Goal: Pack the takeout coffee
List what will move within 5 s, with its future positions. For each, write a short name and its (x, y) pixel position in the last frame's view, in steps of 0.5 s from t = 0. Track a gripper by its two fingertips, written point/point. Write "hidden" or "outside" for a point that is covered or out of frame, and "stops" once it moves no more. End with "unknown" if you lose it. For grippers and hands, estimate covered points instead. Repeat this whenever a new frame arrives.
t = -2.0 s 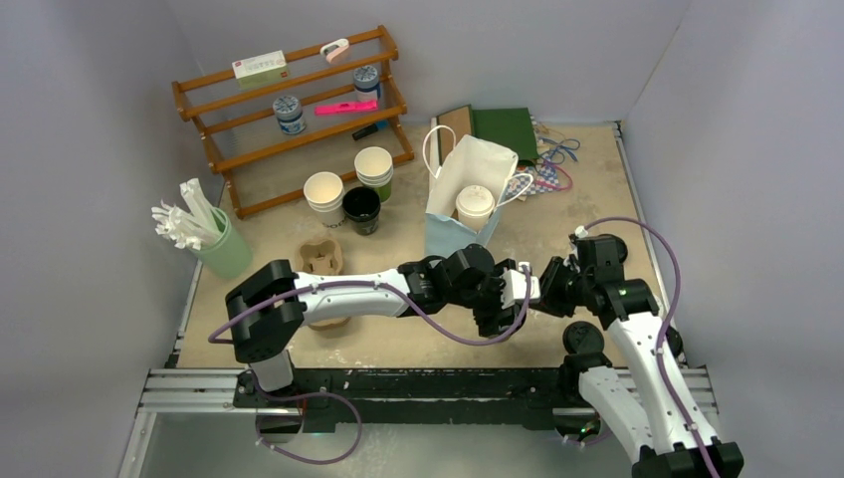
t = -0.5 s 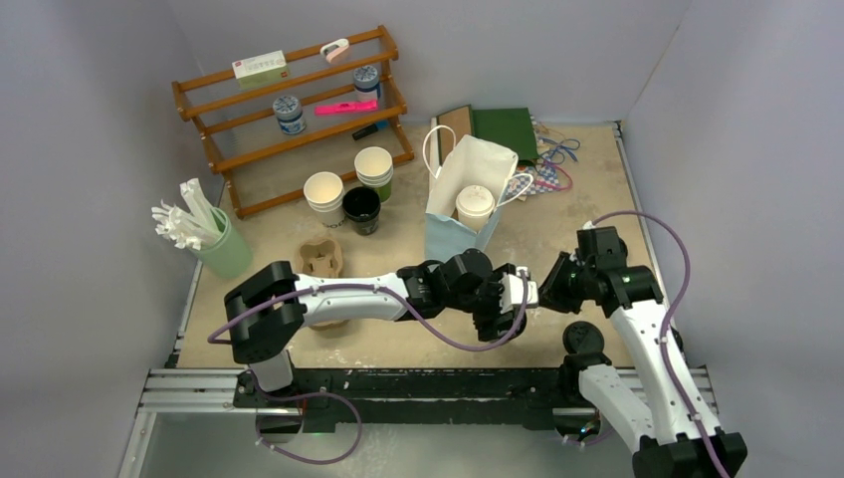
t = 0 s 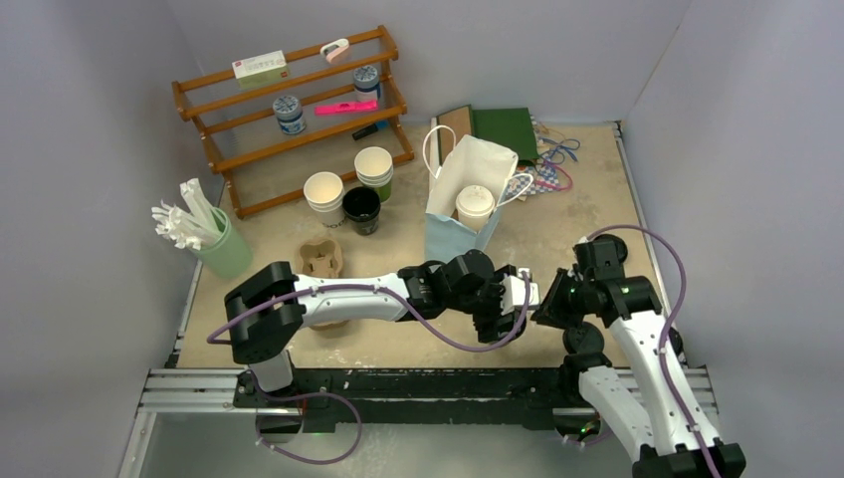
left gripper: (501, 341)/(517, 313) (501, 341)/(517, 313) (501, 340)/(517, 313) (507, 334)/(521, 309) (511, 331)/(530, 306) (469, 319)/(488, 300) (445, 313)/(464, 296) (442, 310)/(460, 293) (439, 307)/(456, 291) (435, 307)/(451, 291) (430, 310)/(445, 294)
right gripper: (529, 316)/(535, 324) (522, 316)/(529, 326) (520, 315)/(526, 326) (520, 305)/(528, 316) (522, 279)/(535, 296) (521, 288)/(554, 306) (511, 295)/(551, 314) (496, 303)/(539, 322) (482, 310)/(526, 330) (480, 311)/(523, 330) (480, 308)/(518, 325)

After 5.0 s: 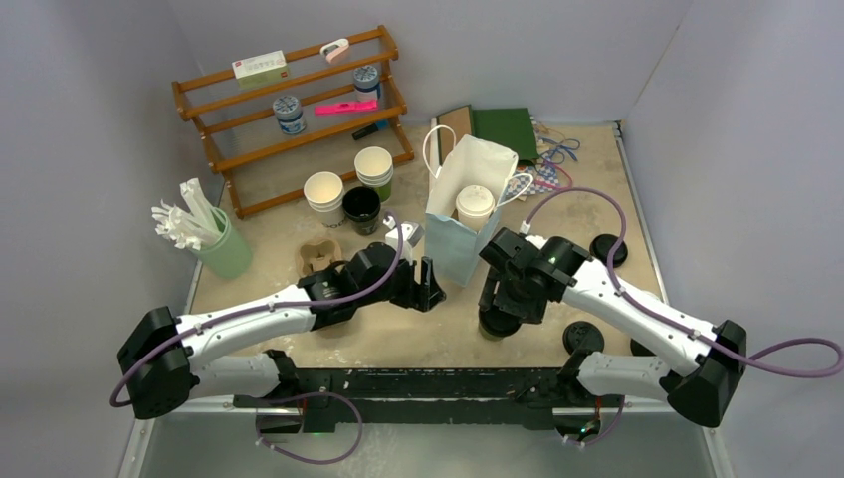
light blue paper bag: (467, 209) (467, 209) (467, 209) (467, 209) (467, 210) (469, 219) (470, 229) (472, 238) (474, 247) (476, 256) (477, 265)
green cup with black lid: (498, 317) (493, 309) (496, 322) (497, 325) (495, 322) (493, 316) (490, 310) (488, 304) (485, 298) (482, 292) (480, 285)
left gripper: (430, 310)/(444, 294) (422, 299)/(437, 280) (421, 301)/(434, 283) (421, 301)/(434, 282) (423, 298)/(436, 280) (426, 291)/(438, 274) (429, 283)/(441, 268) (433, 275)/(444, 262) (436, 268)/(447, 255) (439, 260)/(450, 249) (443, 252)/(453, 243)
right gripper: (480, 308)/(518, 325) (473, 302)/(514, 313) (475, 317)/(517, 322) (475, 318)/(519, 322) (476, 317)/(518, 322) (477, 309)/(513, 318) (477, 301)/(509, 314) (477, 293)/(505, 310) (478, 285)/(501, 307) (478, 277)/(497, 303) (478, 269)/(493, 299)

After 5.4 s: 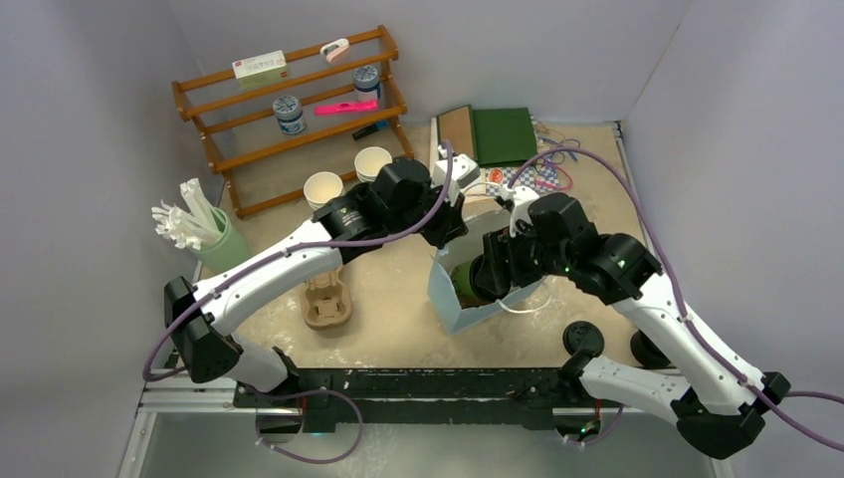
green cup with black lid: (477, 280) (477, 278) (476, 275) (475, 273) (474, 271) (473, 268) (472, 266) (471, 264) (471, 261) stops
left gripper: (446, 246)/(455, 238) (445, 243)/(454, 235) (444, 240)/(454, 232) (444, 237)/(453, 229) (443, 234)/(453, 226) (443, 231)/(452, 224) (442, 229)/(451, 221) (441, 226)/(451, 218) (441, 223)/(450, 215) stops
right gripper: (479, 261)/(489, 296) (477, 259)/(488, 294) (476, 257)/(486, 291) (474, 255)/(484, 289) (472, 253)/(483, 287) (471, 251)/(481, 285) (469, 249)/(480, 283) (468, 247)/(478, 280) (466, 245)/(477, 278) stops

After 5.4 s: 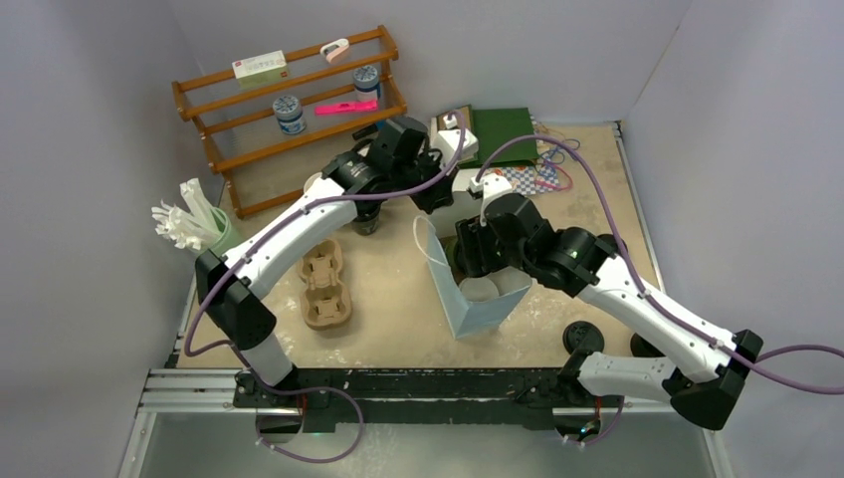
left gripper: (439, 215)/(448, 207) (441, 214)/(450, 206) (442, 213)/(451, 206) (444, 212)/(452, 205) (446, 211)/(454, 204) (447, 210)/(455, 203) (449, 209)/(456, 202) (451, 208)/(458, 202) stops

